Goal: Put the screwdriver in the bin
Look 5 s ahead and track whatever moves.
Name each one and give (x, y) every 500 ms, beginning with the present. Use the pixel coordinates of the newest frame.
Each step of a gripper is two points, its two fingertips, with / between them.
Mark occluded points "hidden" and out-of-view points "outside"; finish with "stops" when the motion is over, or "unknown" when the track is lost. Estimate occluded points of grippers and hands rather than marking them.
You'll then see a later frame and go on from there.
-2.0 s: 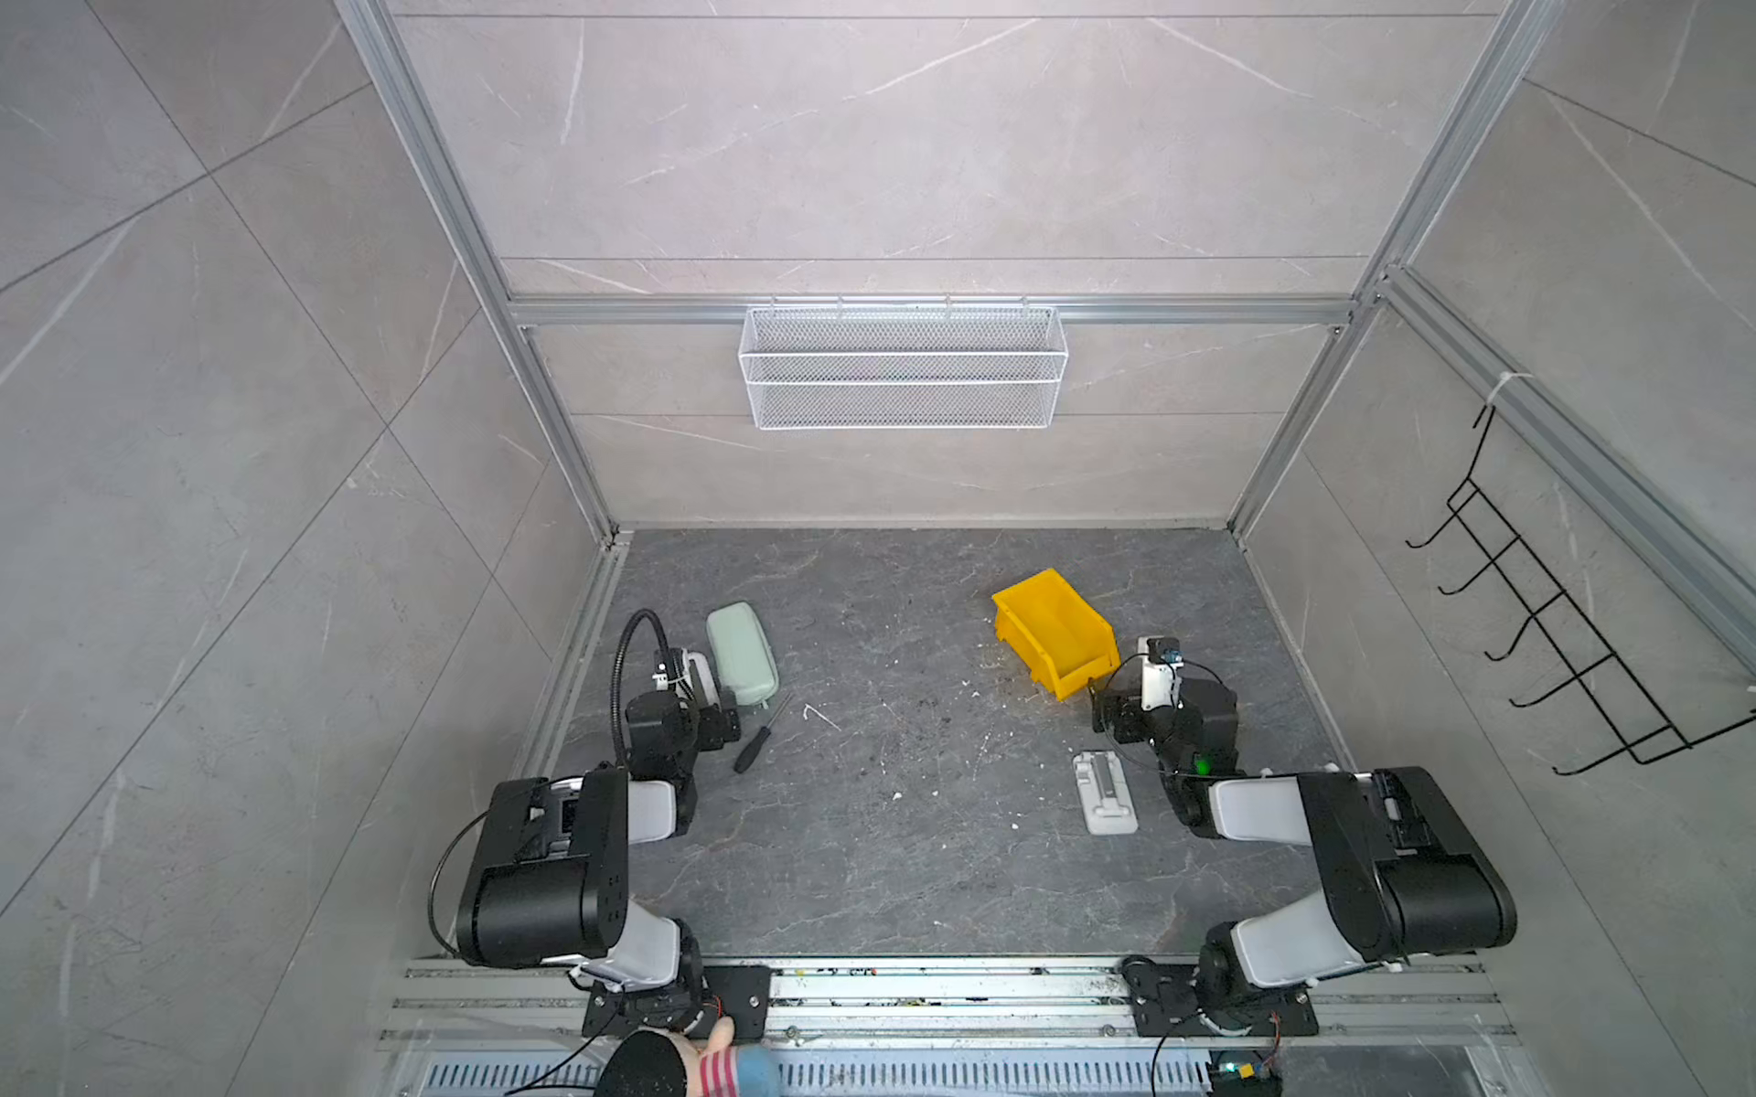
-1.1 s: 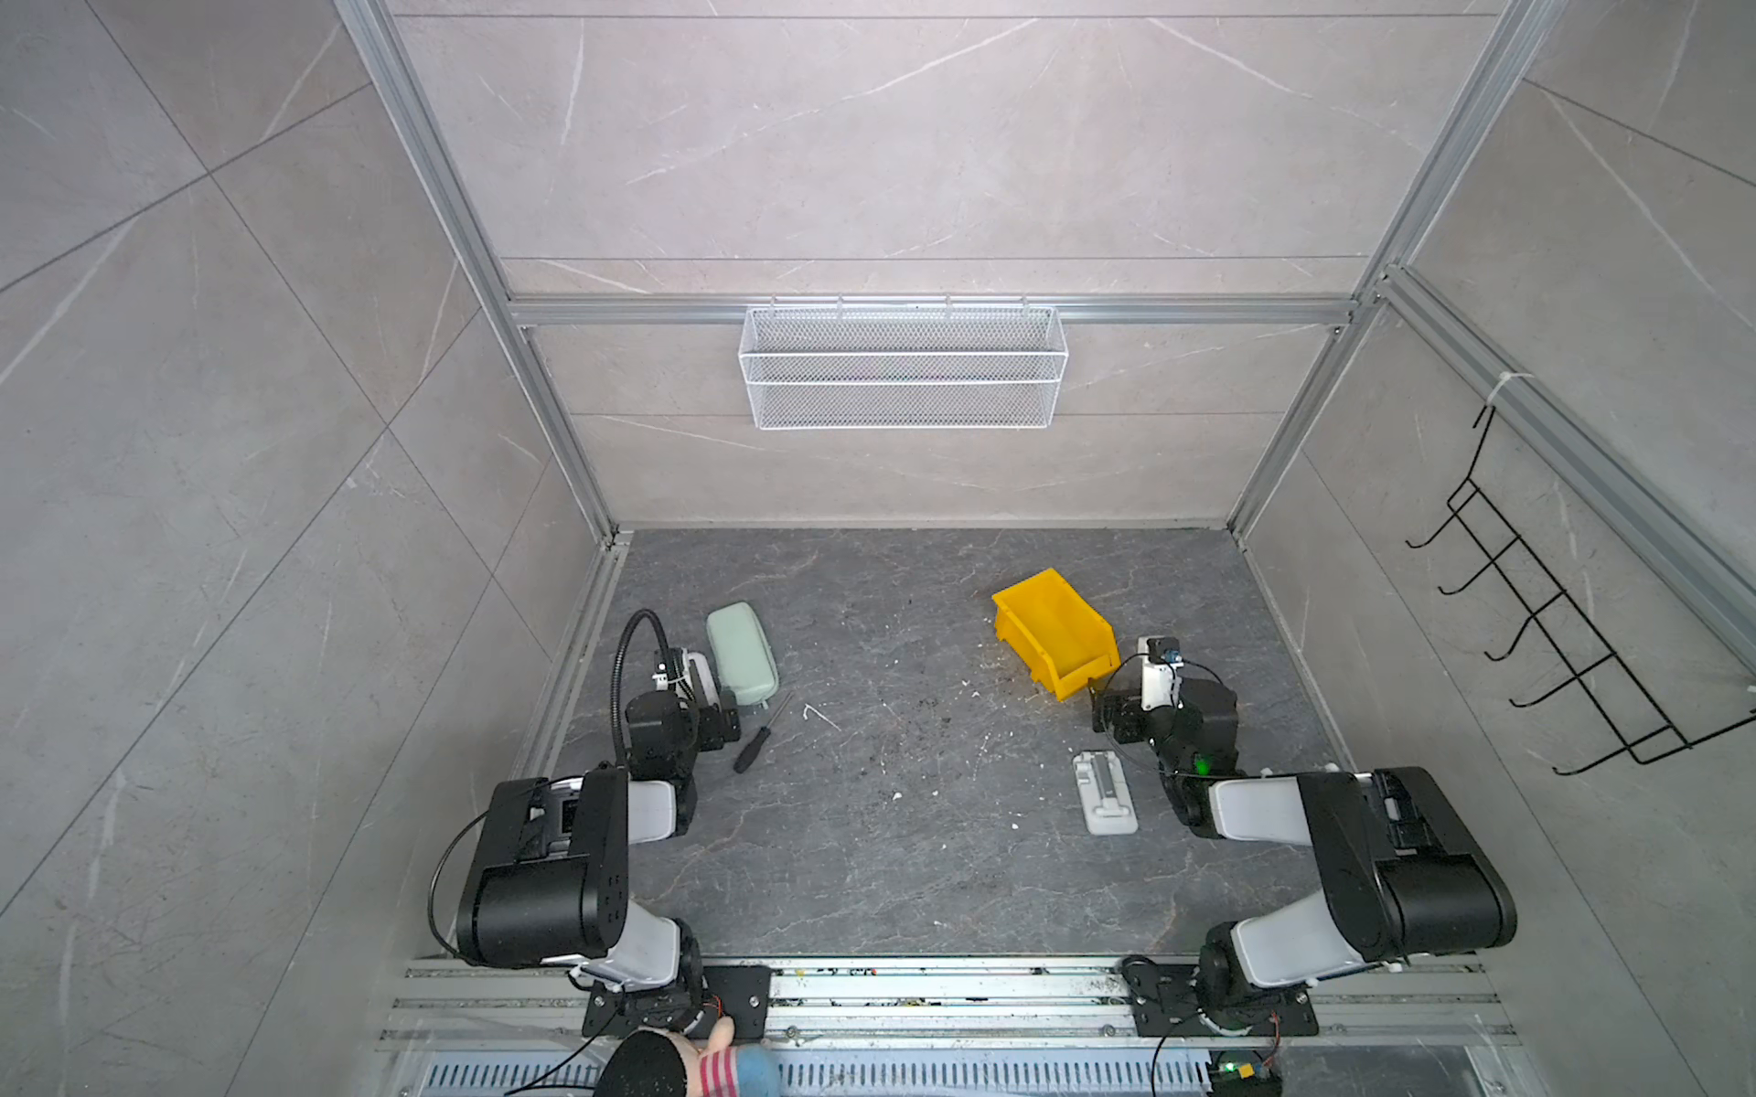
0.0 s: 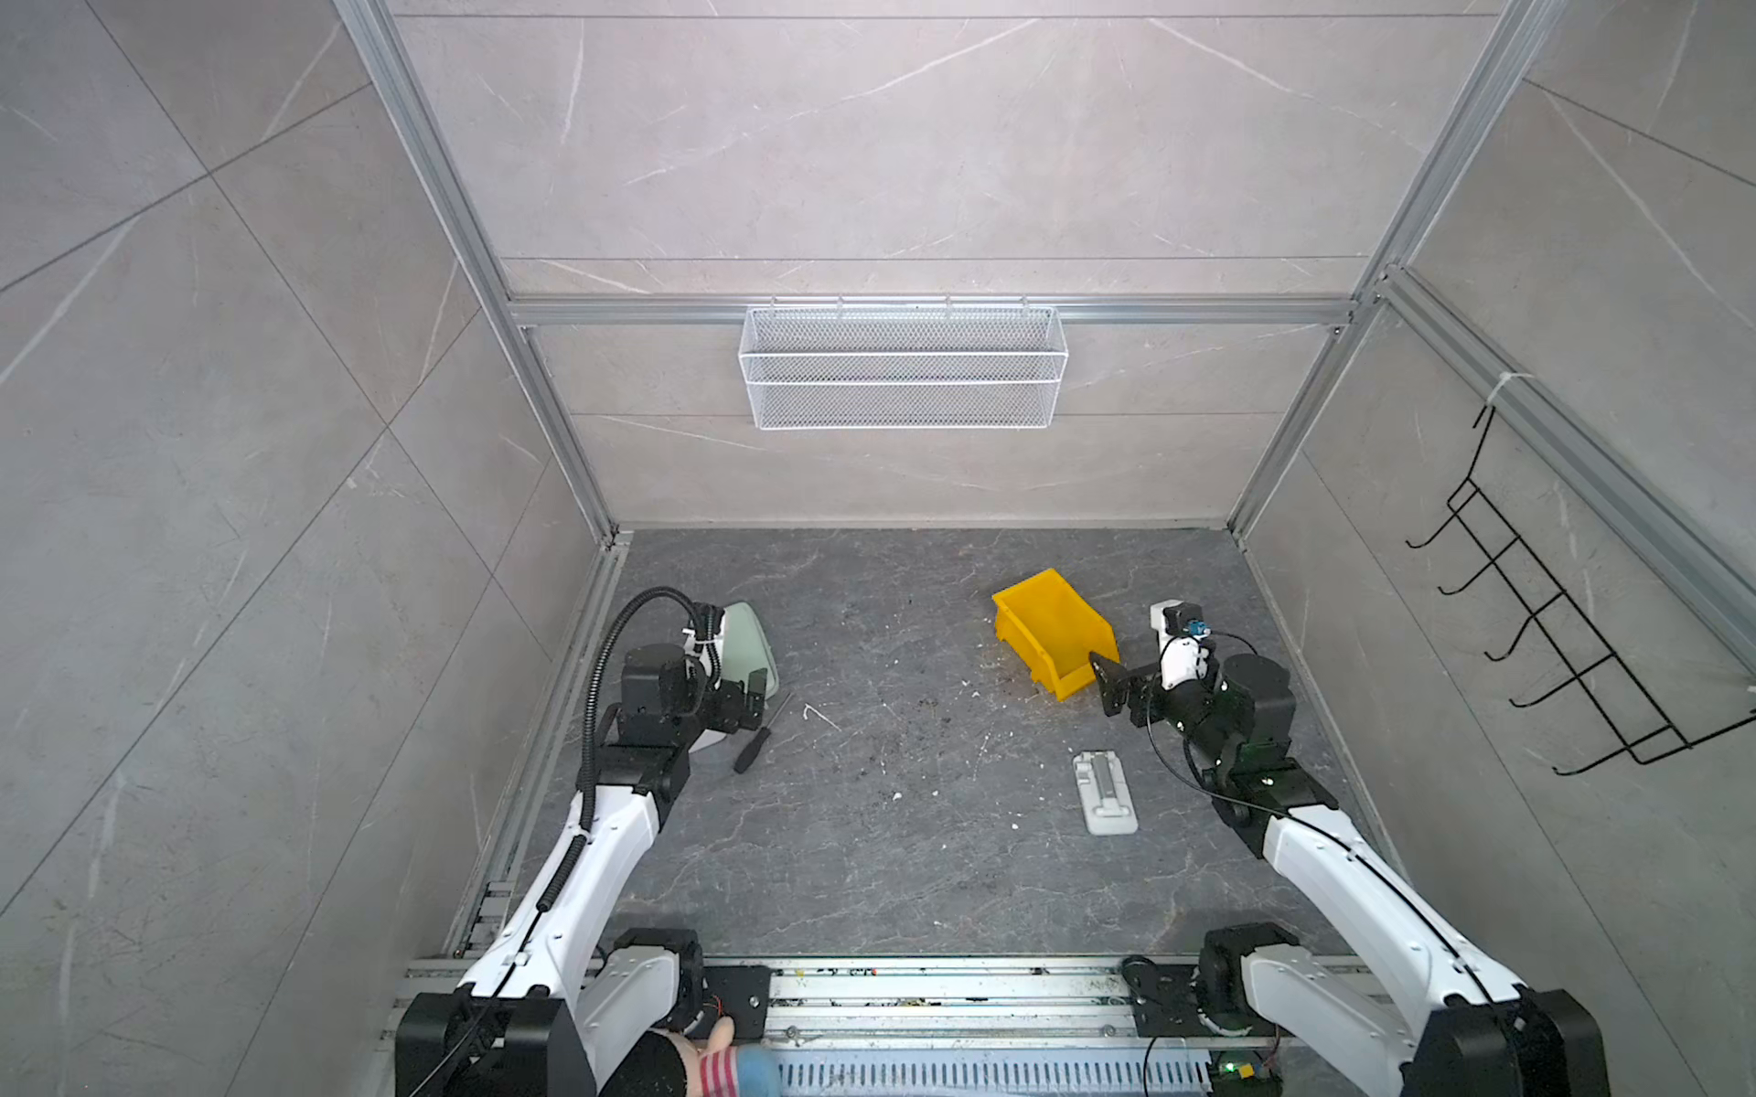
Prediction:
black-handled screwdriver: (757, 740) (757, 740) (757, 740) (759, 740) (763, 739) (768, 738) (799, 717) (876, 687) (956, 671) stops
left gripper: (757, 713)/(763, 672) (760, 735)/(771, 694) (774, 747)/(780, 710) (782, 734)/(761, 716) (784, 729)/(766, 717) (785, 724)/(771, 719) (810, 708)/(800, 698) (877, 689)/(873, 672) (949, 669)/(953, 652) stops
right gripper: (1108, 705)/(1089, 653) (1073, 751)/(1037, 694) (1023, 788)/(972, 736) (984, 814)/(929, 767) (980, 813)/(926, 765) (977, 812)/(922, 762) (977, 797)/(928, 742) (987, 790)/(940, 730) (1002, 762)/(967, 705) (990, 734)/(960, 696) (978, 710)/(961, 694)

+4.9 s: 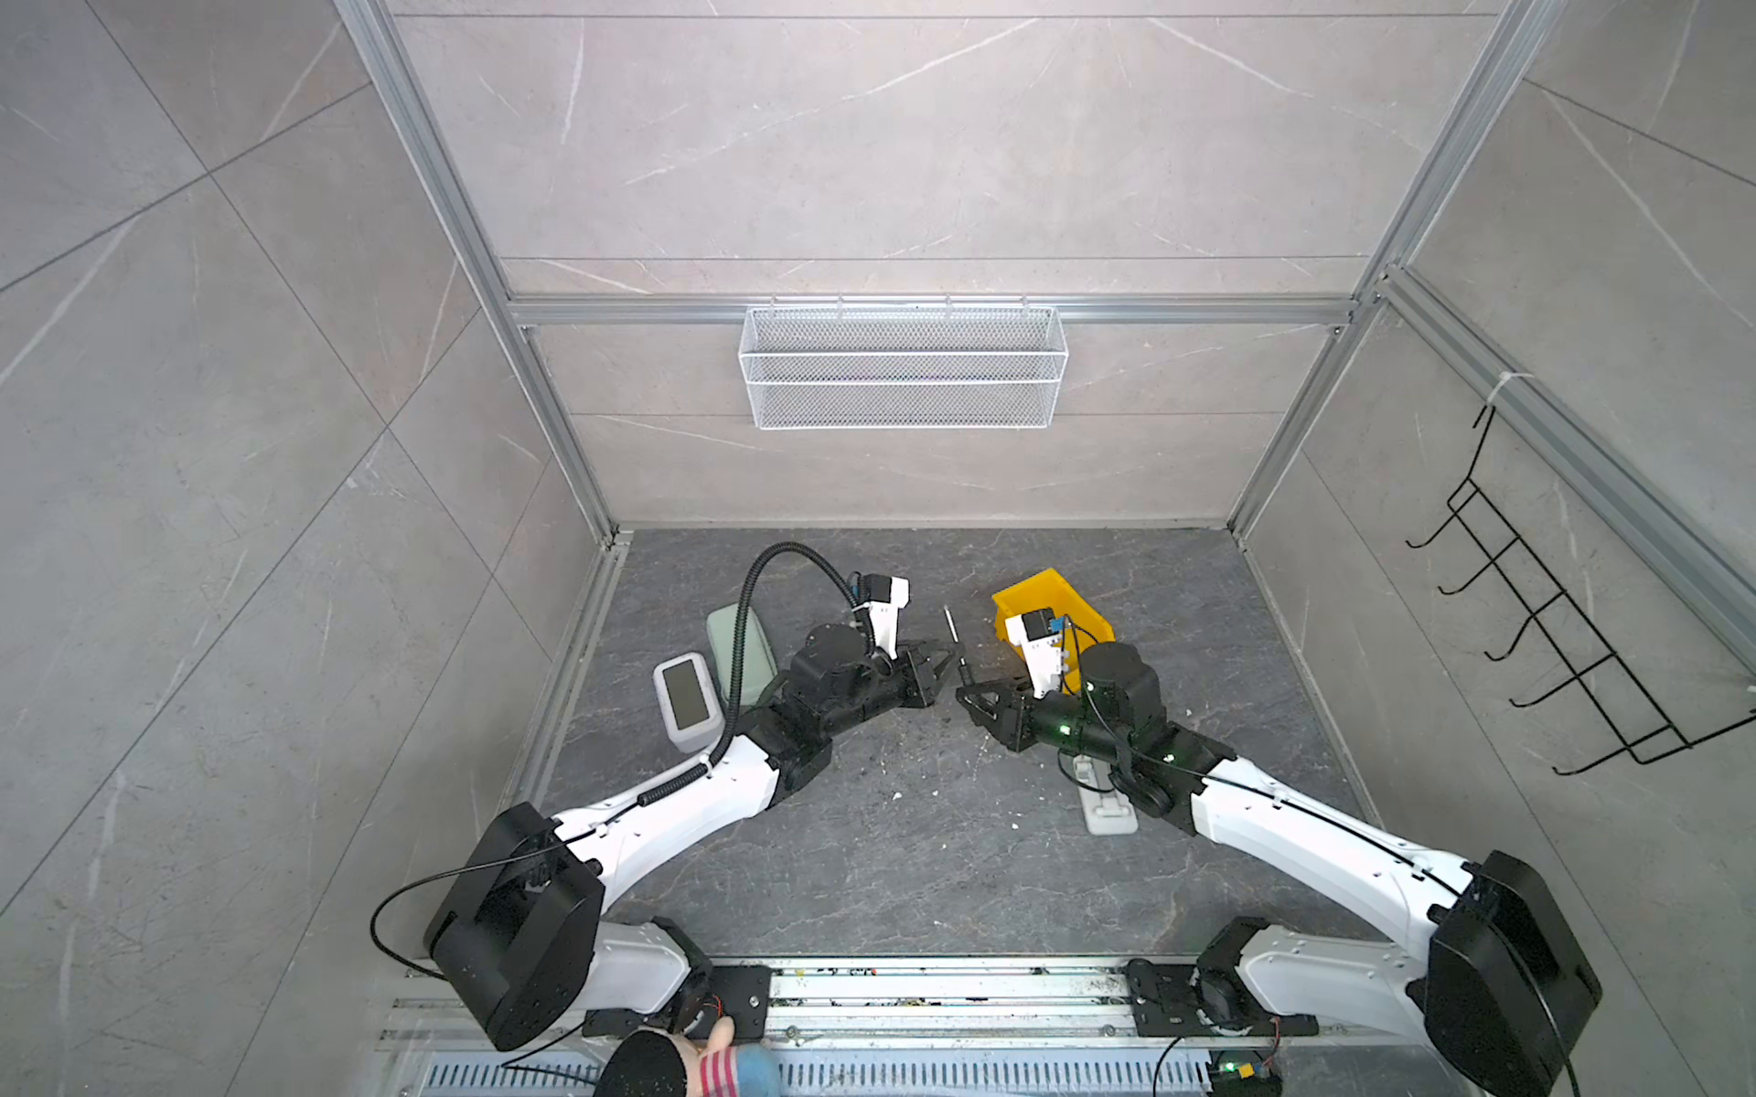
black-handled screwdriver: (963, 666) (972, 668) (996, 658) (1049, 626) (1057, 622) (1054, 629) stops
left gripper: (944, 677)/(958, 650) (944, 693)/(961, 657) (944, 724)/(963, 686) (960, 781)/(986, 740) (974, 799)/(1002, 760) (977, 801)/(1004, 762) (977, 801)/(1004, 762) (977, 801)/(1004, 762) (971, 798)/(1001, 760) (949, 795)/(982, 749) (840, 774)/(853, 723)
right gripper: (977, 710)/(960, 694) (983, 709)/(966, 692) (1007, 699)/(991, 680) (1062, 663)/(1045, 646) (1066, 649)/(1052, 632) (1062, 654)/(1049, 635) (1060, 651)/(1046, 630) (1063, 658)/(1047, 628) (1062, 661)/(1045, 631) (1078, 661)/(1062, 625) (1108, 710)/(1107, 672)

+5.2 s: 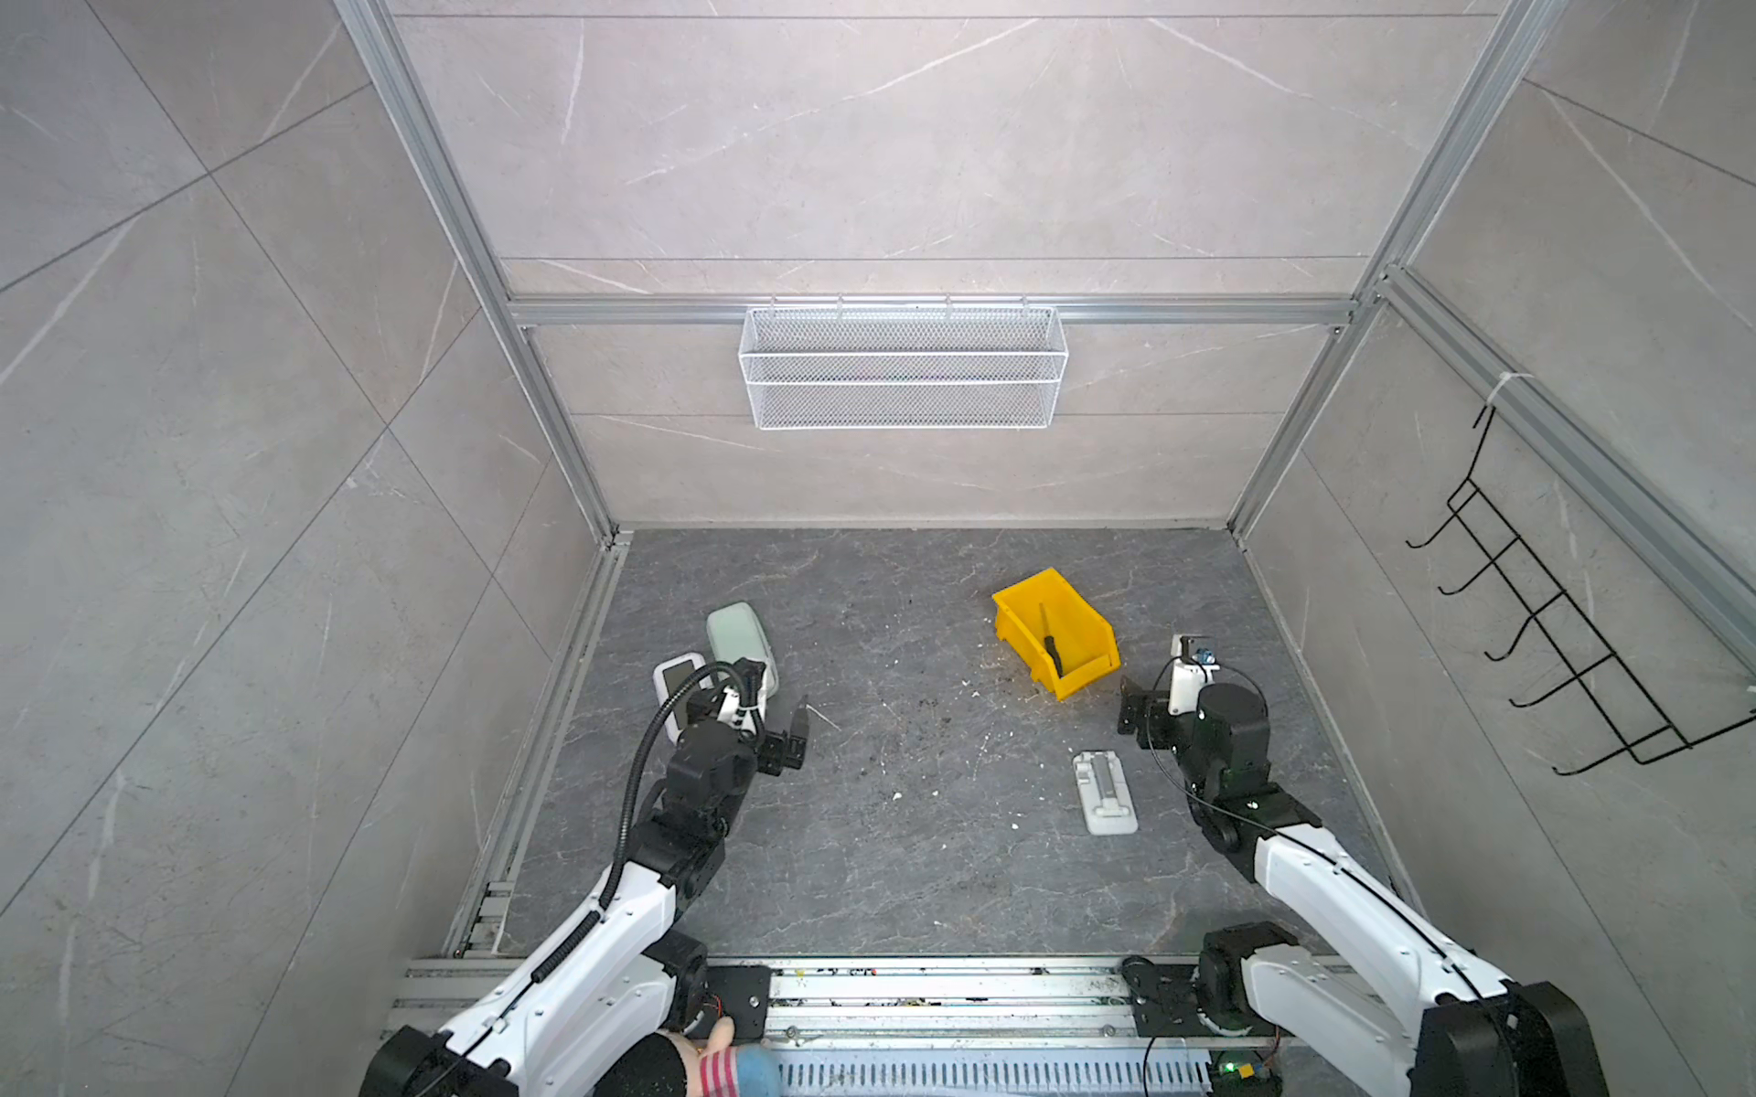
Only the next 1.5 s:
left gripper: (796, 765)/(801, 713) (735, 765)/(733, 727) (733, 727)/(727, 695) (733, 721)/(727, 688)

